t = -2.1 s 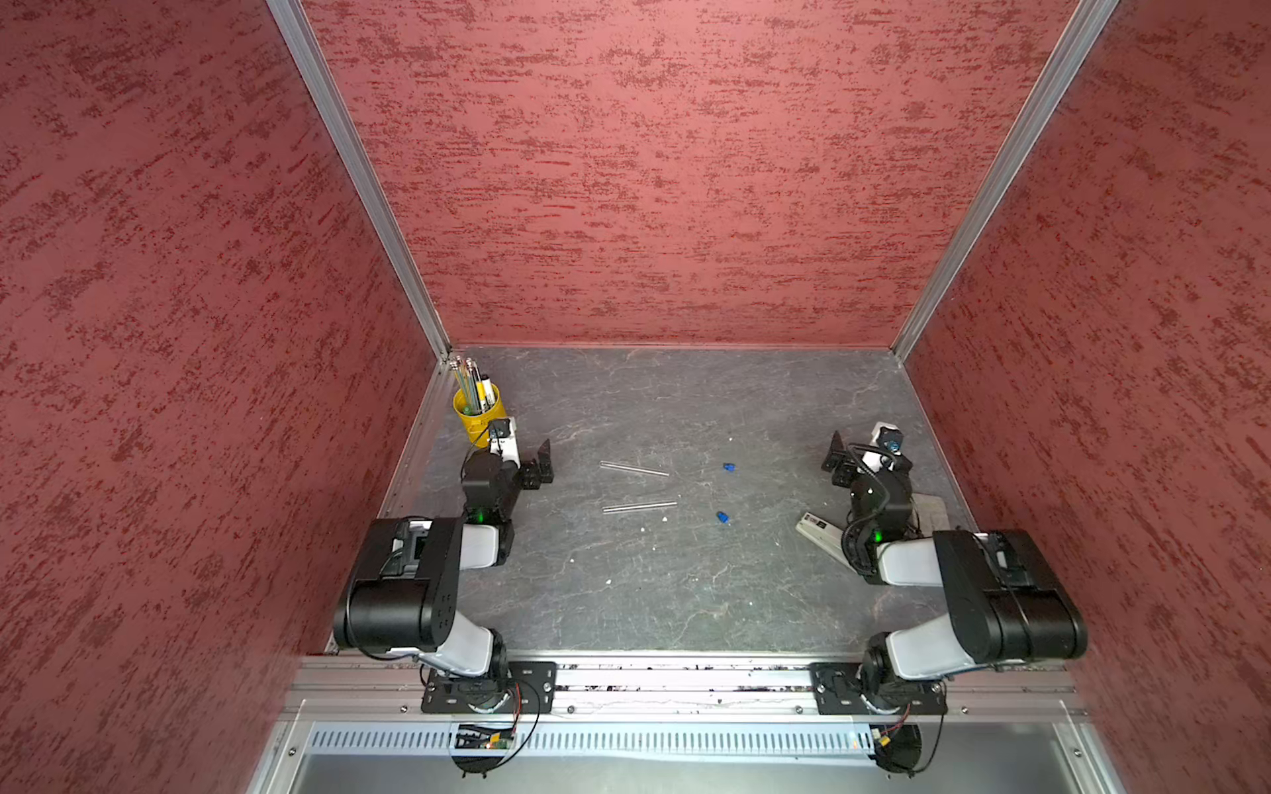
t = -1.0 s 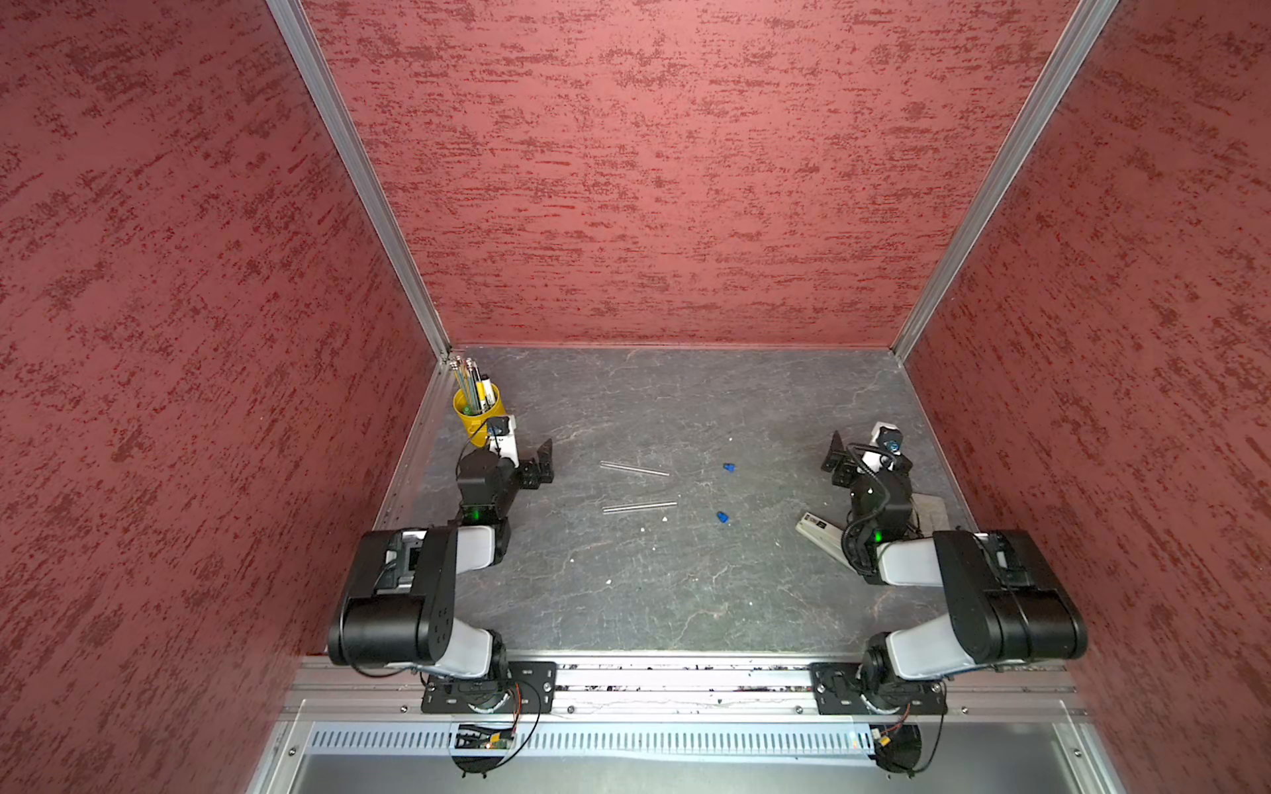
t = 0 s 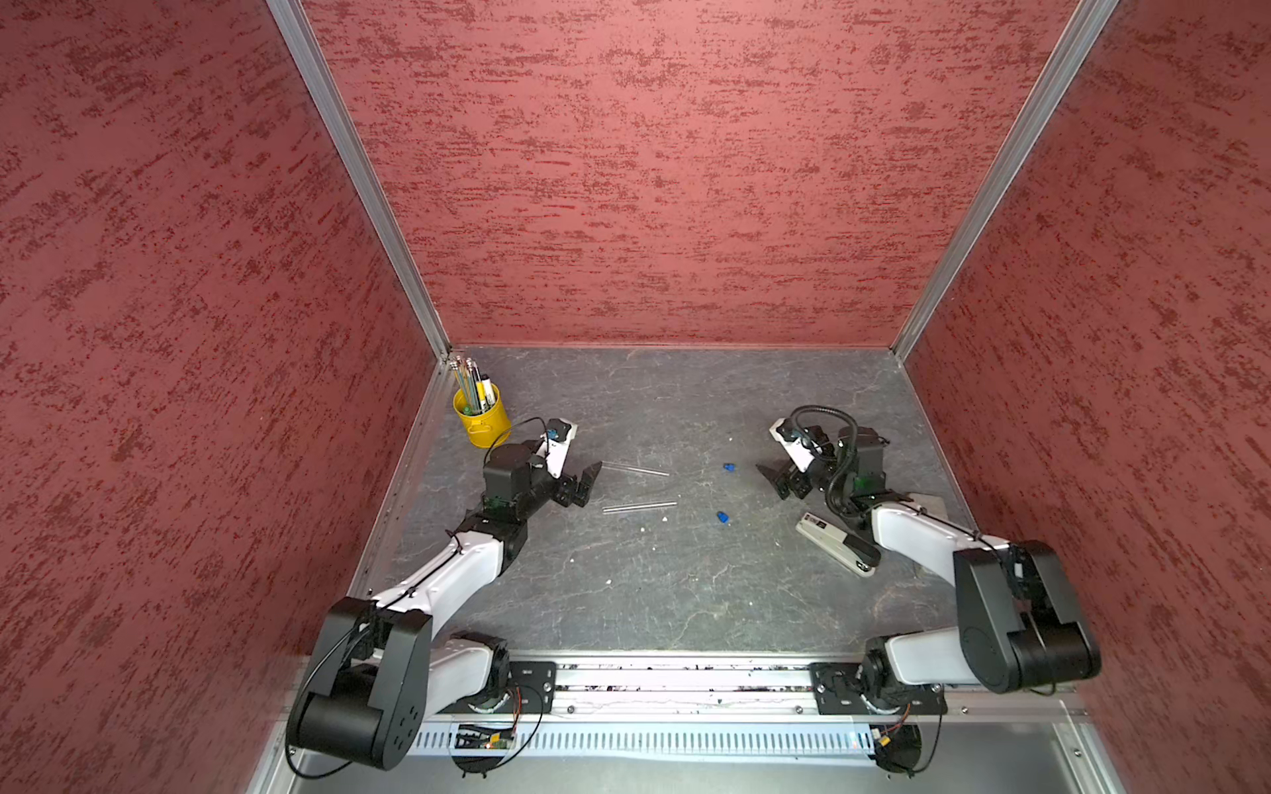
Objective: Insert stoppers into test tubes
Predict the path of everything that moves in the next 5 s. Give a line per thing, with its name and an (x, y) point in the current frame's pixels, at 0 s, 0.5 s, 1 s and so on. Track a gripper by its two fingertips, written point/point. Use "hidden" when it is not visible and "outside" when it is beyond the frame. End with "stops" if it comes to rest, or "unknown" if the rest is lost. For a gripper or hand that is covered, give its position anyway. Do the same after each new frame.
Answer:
robot's left gripper: (557, 442)/(599, 464) (568, 441)/(607, 467) (576, 447)/(613, 476) (579, 448)/(615, 478) (580, 449)/(615, 479) (579, 451)/(615, 481) (579, 451)/(615, 481) (579, 452)/(615, 481) (580, 454)/(615, 483) (585, 451)/(617, 483) (610, 443)/(631, 483)
robot's right gripper: (758, 465)/(787, 433) (743, 478)/(756, 450) (737, 478)/(745, 459) (735, 478)/(741, 462) stops

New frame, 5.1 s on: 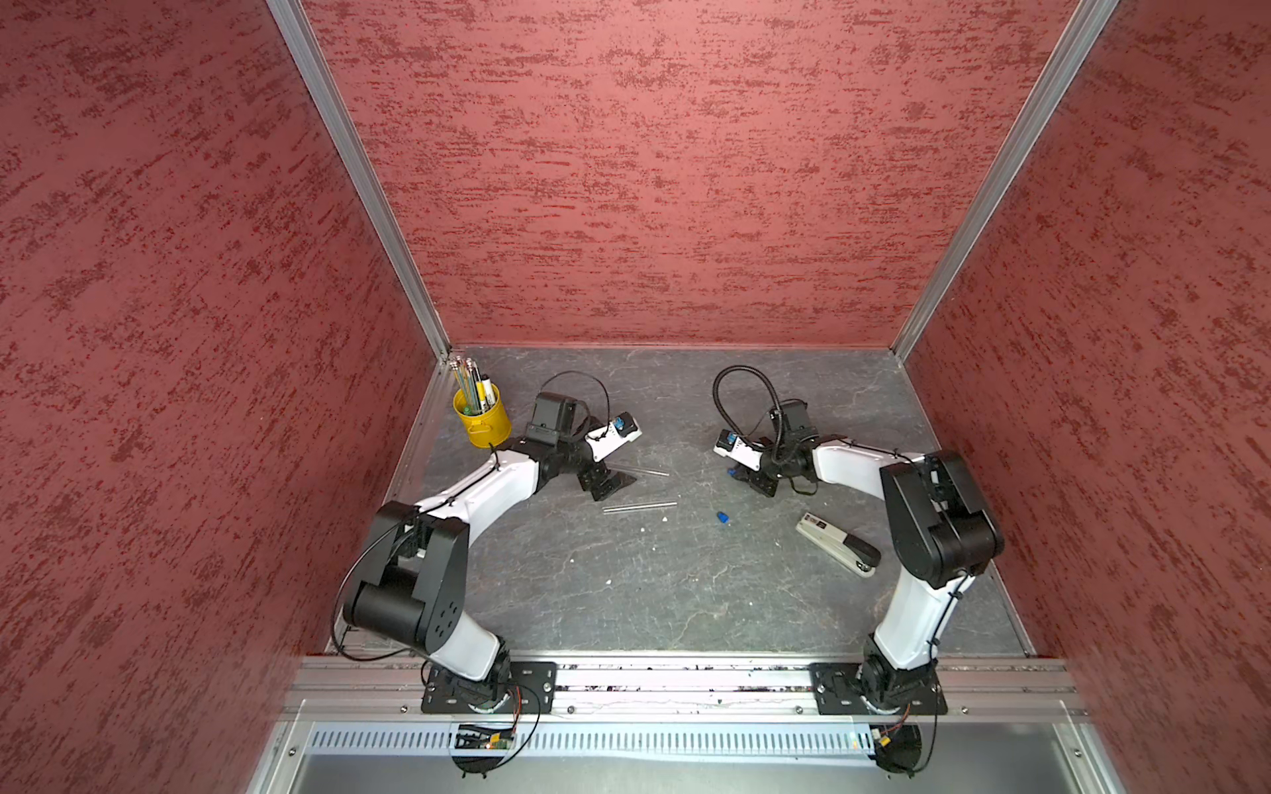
robot's left gripper: (614, 438)/(633, 480) (622, 450)/(627, 487) (629, 453)/(629, 480) (638, 456)/(635, 483) stops

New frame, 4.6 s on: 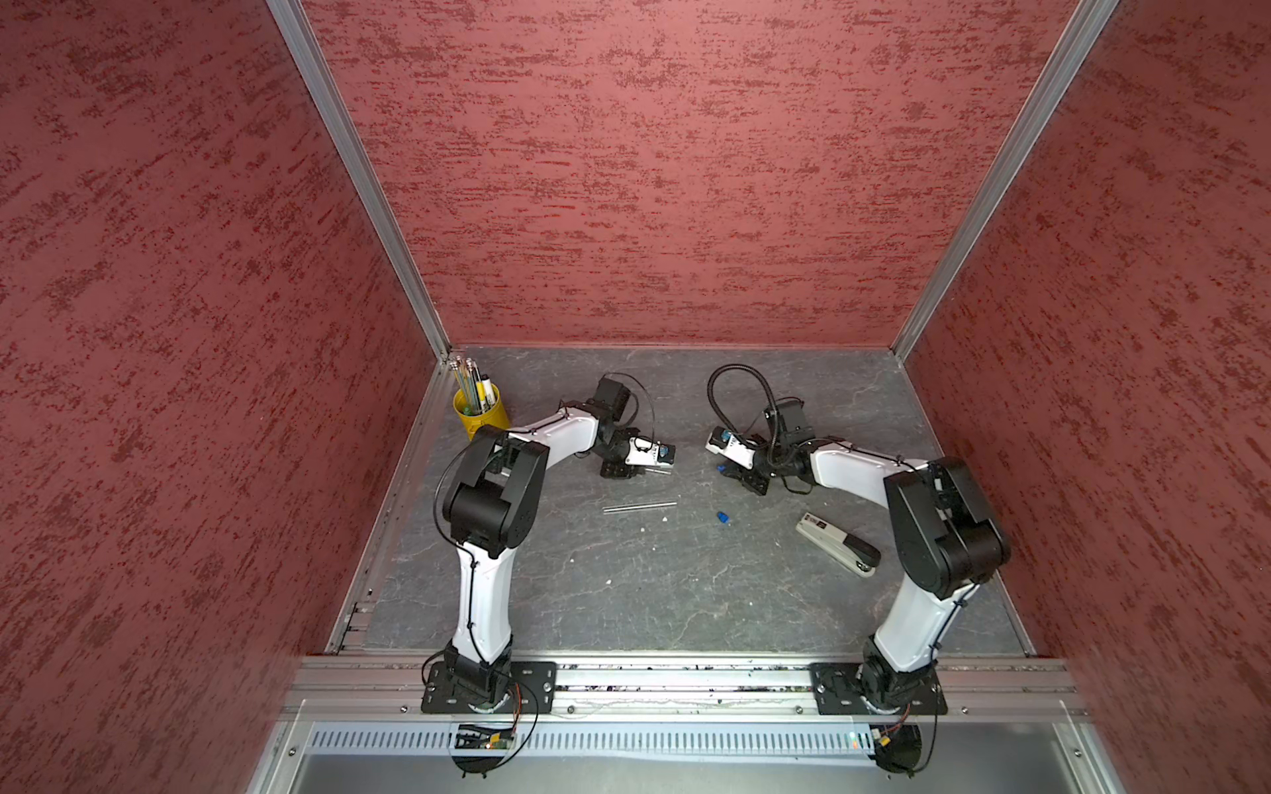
clear test tube: (639, 468) (644, 466) (650, 464) (657, 462) stops
robot's left gripper: (643, 465)/(642, 472) (647, 458)/(645, 466) (654, 458)/(652, 465) (664, 452)/(662, 460) (668, 454)/(666, 462) (671, 452)/(669, 460) stops

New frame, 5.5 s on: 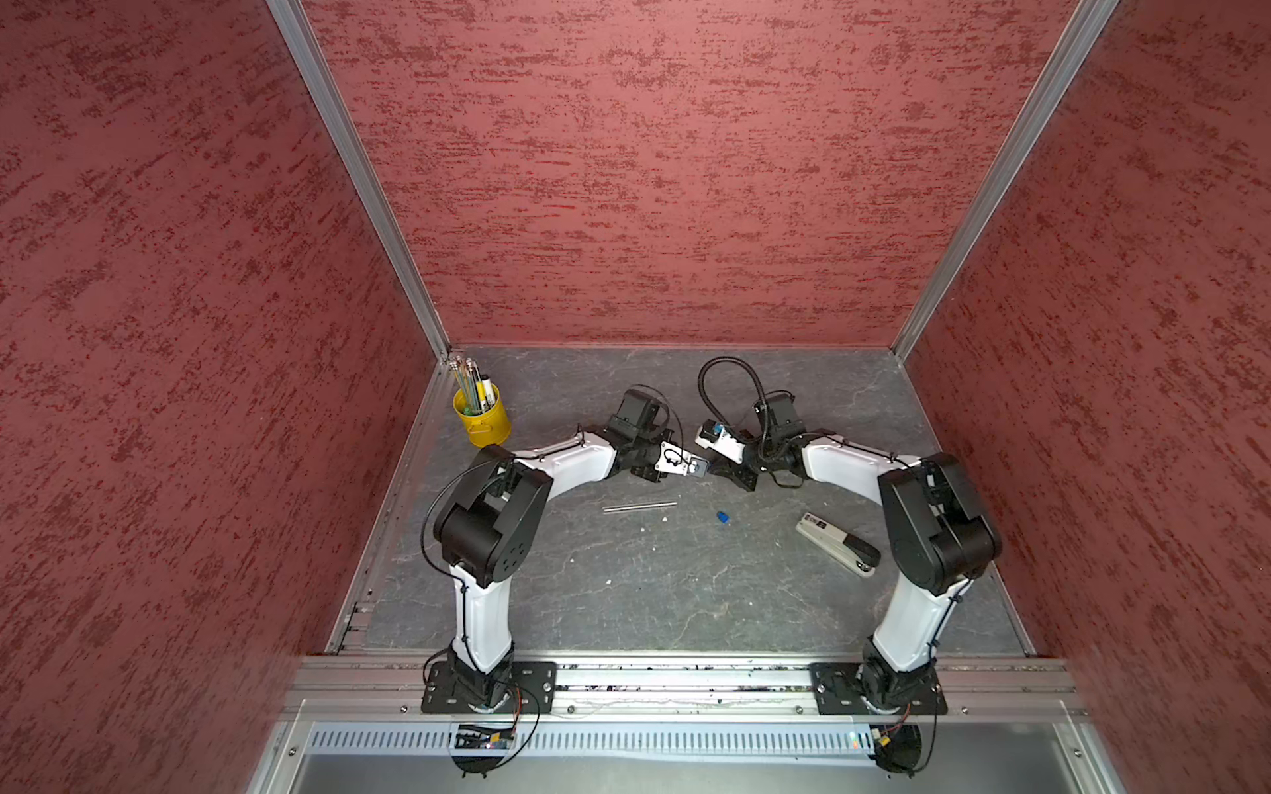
robot's right gripper: (709, 471)/(711, 464) (708, 473)/(711, 461) (707, 476)/(712, 458) (710, 470)/(716, 452) (717, 468)/(724, 450) (718, 465)/(725, 448) (719, 465)/(725, 448) (719, 465)/(725, 448) (719, 465)/(726, 448) (722, 464)/(729, 447) (727, 462)/(738, 445)

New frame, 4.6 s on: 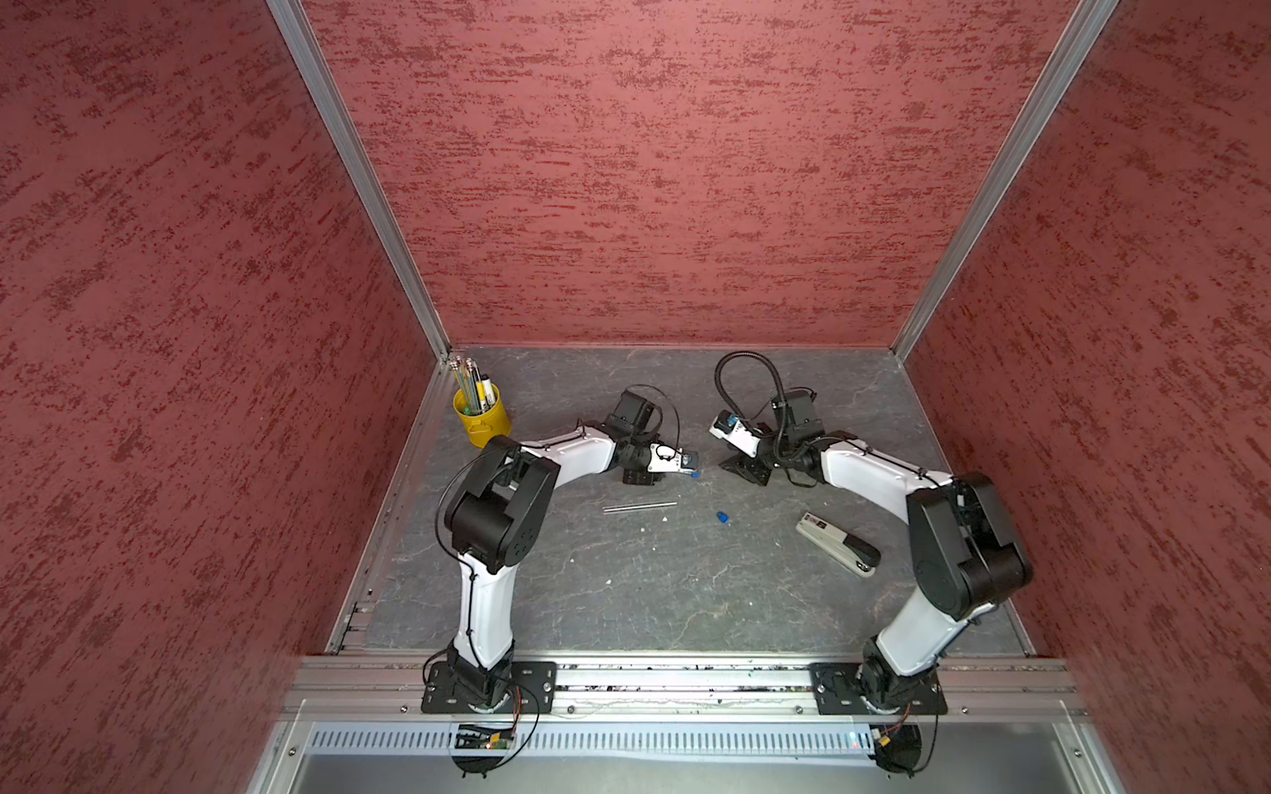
robot's left gripper: (664, 459)/(662, 475) (667, 453)/(665, 471) (653, 484)/(653, 502) (645, 499)/(645, 517) stops
robot's right gripper: (723, 465)/(730, 447) (725, 463)/(737, 447) (724, 496)/(738, 484) (726, 516)/(741, 506) (723, 525)/(737, 515) stops

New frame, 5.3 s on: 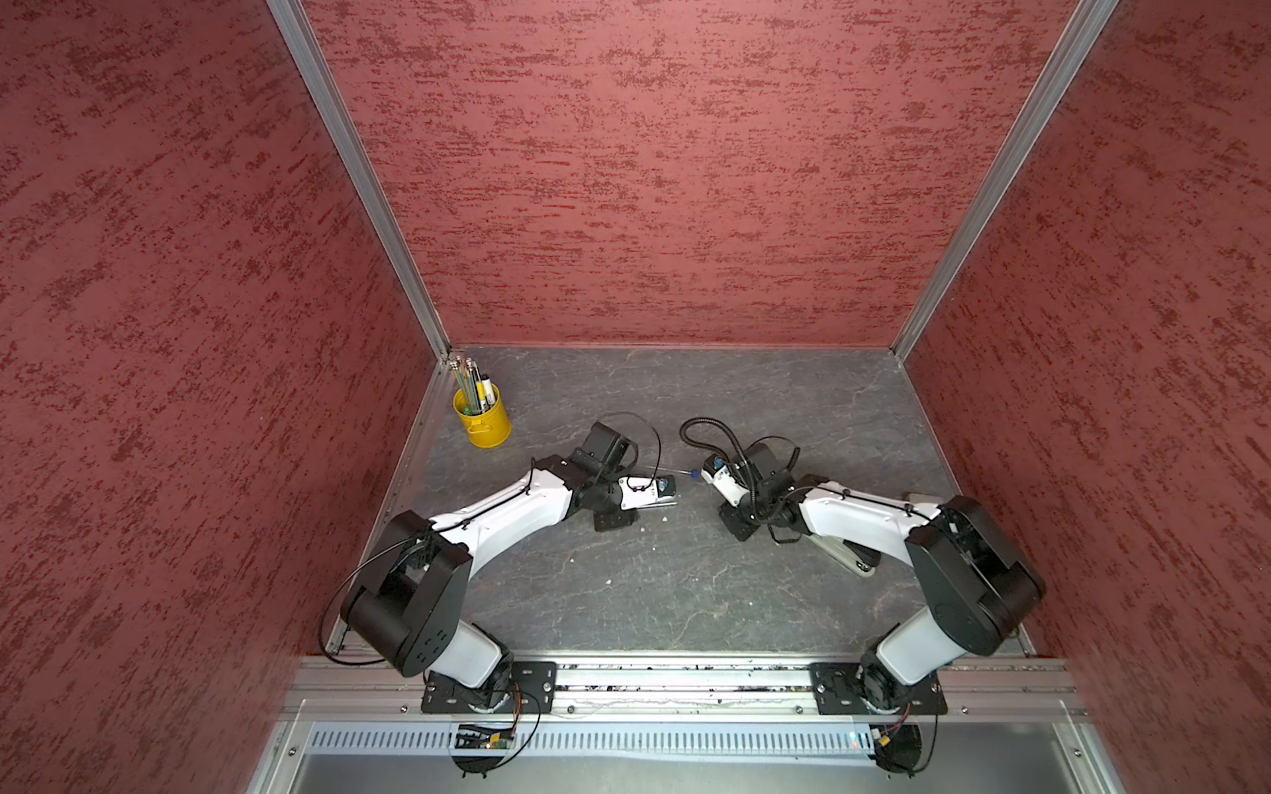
robot's left gripper: (633, 498)/(636, 518) (635, 503)/(637, 522) (639, 499)/(641, 517) (641, 499)/(643, 517) (642, 500)/(644, 515) (638, 500)/(640, 514) (635, 504)/(636, 515) (633, 506)/(634, 513) (637, 502)/(637, 509) (643, 498)/(642, 505) (650, 483)/(649, 490)

